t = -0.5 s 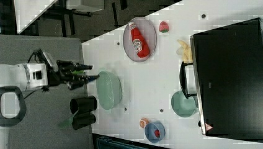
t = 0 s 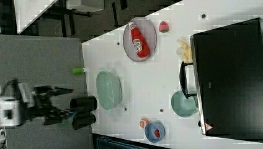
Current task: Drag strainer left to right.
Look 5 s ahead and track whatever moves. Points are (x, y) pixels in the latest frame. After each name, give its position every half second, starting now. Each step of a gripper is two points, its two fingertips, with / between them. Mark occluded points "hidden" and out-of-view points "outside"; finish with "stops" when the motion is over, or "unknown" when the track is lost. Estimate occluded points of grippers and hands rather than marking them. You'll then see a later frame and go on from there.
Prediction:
green oval strainer: (109, 90) (109, 90) (109, 90) (109, 90) (109, 90) (110, 90) (110, 89) (115, 89) (123, 89) (134, 89) (144, 88)
robot gripper: (74, 91)/(83, 108) (72, 90)/(80, 107) (70, 90)/(76, 106) (88, 91)/(91, 105) (108, 90)/(109, 104) (111, 87)/(112, 102) (113, 84)/(115, 99) (118, 83)/(121, 99) (127, 82)/(129, 100) (139, 80)/(141, 99) (151, 78)/(153, 98)

